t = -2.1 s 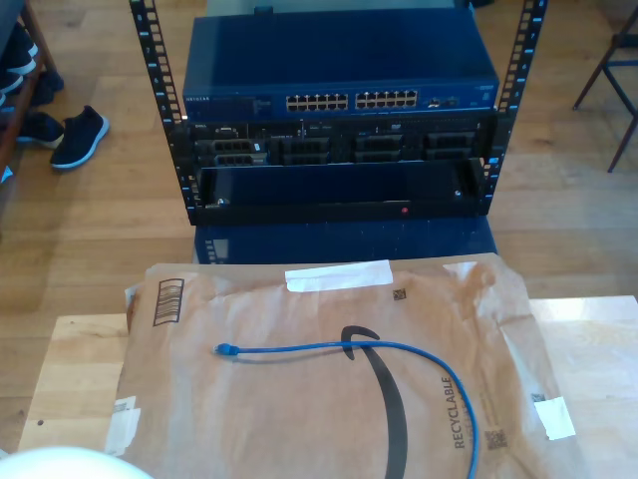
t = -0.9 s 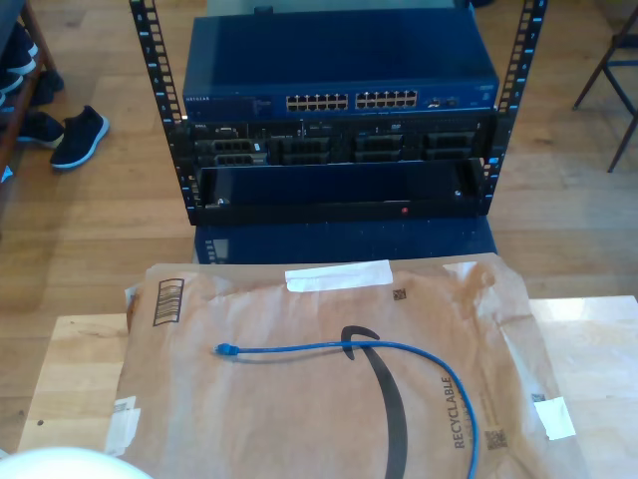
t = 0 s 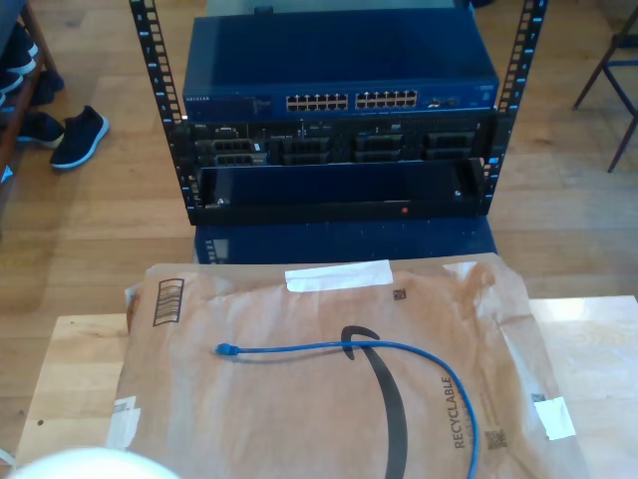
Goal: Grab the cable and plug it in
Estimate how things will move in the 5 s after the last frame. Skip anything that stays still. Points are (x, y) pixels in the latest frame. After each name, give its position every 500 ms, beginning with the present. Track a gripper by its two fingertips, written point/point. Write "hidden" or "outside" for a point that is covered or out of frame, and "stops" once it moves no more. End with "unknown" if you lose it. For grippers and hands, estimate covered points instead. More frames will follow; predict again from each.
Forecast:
blue ethernet cable: (397, 345) (397, 345) (397, 345) (397, 345) (397, 345) (397, 345) (404, 344) (433, 341) (462, 332) (446, 313) (429, 301)
robot's left gripper: outside outside (49, 456)/(67, 398) (90, 436)/(100, 383) (118, 400)/(122, 351) (132, 400)/(136, 351) (132, 400)/(137, 351) (184, 319)/(188, 272) (239, 248)/(247, 197) (254, 198)/(268, 158) (257, 198)/(268, 168)
robot's right gripper: outside outside (552, 344)/(577, 411) (337, 301)/(341, 359) (291, 307)/(295, 362) (292, 321)/(294, 366) (287, 339)/(287, 353) (330, 322)/(330, 327) (380, 293)/(380, 298) (376, 273)/(377, 278) (350, 229)/(351, 234)

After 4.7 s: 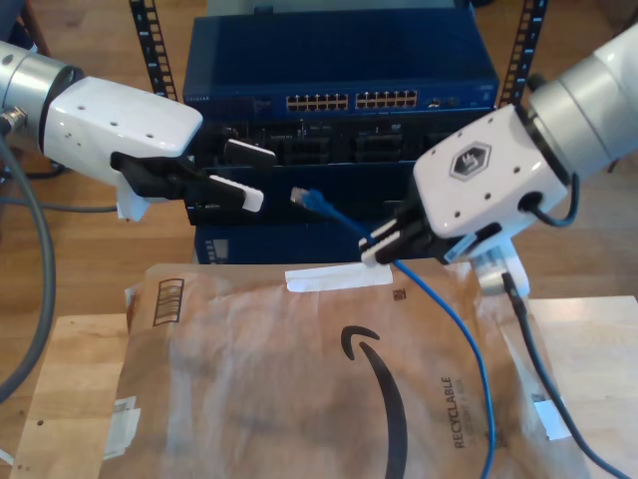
blue ethernet cable: (439, 301) (423, 301) (407, 301) (407, 303) (398, 311) (387, 285) (357, 279) (359, 279) (364, 282) (369, 285) (370, 283)
robot's left gripper: (254, 196)/(266, 164) (257, 200)/(269, 168) (264, 200)/(271, 180) (268, 197)/(272, 184) (273, 201)/(275, 197) (222, 174)/(225, 173) (192, 177)/(199, 177) (188, 179)/(196, 180) (197, 182)/(205, 182) stops
robot's right gripper: (371, 251)/(372, 256) (340, 241)/(341, 246) (338, 246)/(339, 251) (337, 247)/(338, 252) (333, 249)/(335, 257) (366, 107)/(362, 187) (242, 120)/(254, 218) (231, 140)/(243, 235) (224, 145)/(234, 227) (224, 157)/(230, 213) (227, 155)/(230, 193)

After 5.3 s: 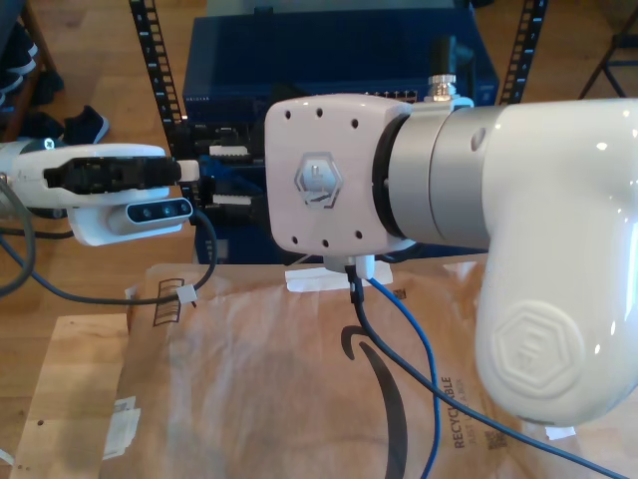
blue ethernet cable: (369, 279) (372, 278) (395, 267) (430, 262) (506, 288) (535, 318) (542, 315) (532, 314) (515, 316) (494, 315) (494, 324)
robot's left gripper: (199, 174)/(207, 174) (203, 175)/(211, 176) (204, 176)/(213, 176) (125, 193)/(164, 187) (2, 413)/(45, 379) outside outside outside outside stops
robot's right gripper: (227, 156)/(230, 191) (226, 158)/(229, 191) (226, 168)/(227, 181) (278, 120)/(277, 131) (392, 140)/(390, 149) (443, 165)/(444, 171) (449, 184)/(450, 190) (436, 173)/(437, 179) (419, 193)/(420, 199) (392, 172)/(394, 178) (385, 204)/(387, 210)

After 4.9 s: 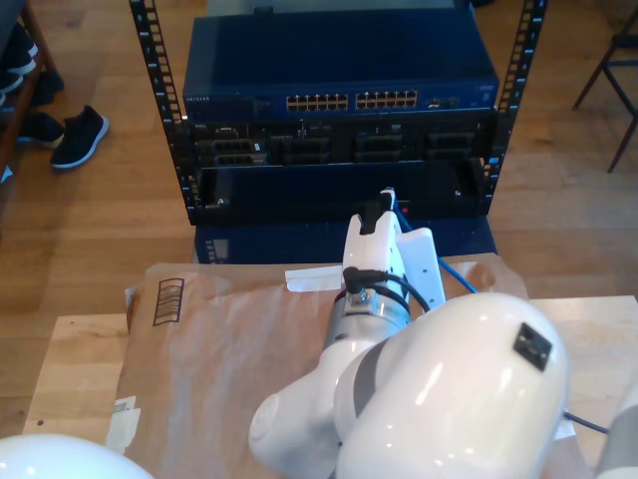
blue ethernet cable: (493, 324) (498, 324) (490, 319) (503, 304) (508, 274) (498, 269) (491, 268) (492, 264) stops
robot's right gripper: (387, 202)/(389, 209) (367, 195)/(369, 202) (367, 196)/(369, 203) (428, 159)/(428, 166) (437, 113)/(436, 120) (421, 111)/(420, 117) (414, 112)/(413, 117) (419, 108)/(419, 114) stops

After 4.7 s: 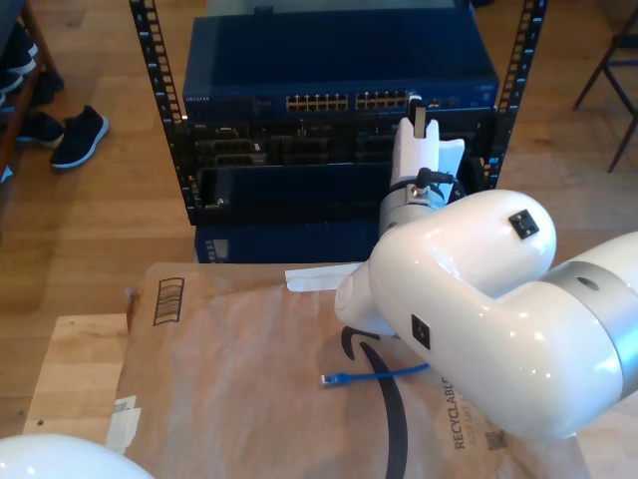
blue ethernet cable: (493, 261) (494, 261) (493, 261) (489, 260) (494, 265) (498, 268) (500, 270) stops
robot's right gripper: (415, 105)/(414, 111) (416, 106)/(415, 111) (417, 104)/(416, 110) (407, 96)/(406, 102) (426, 110)/(425, 126) (448, 206)/(458, 246) (576, 172)/(616, 227) outside outside outside outside

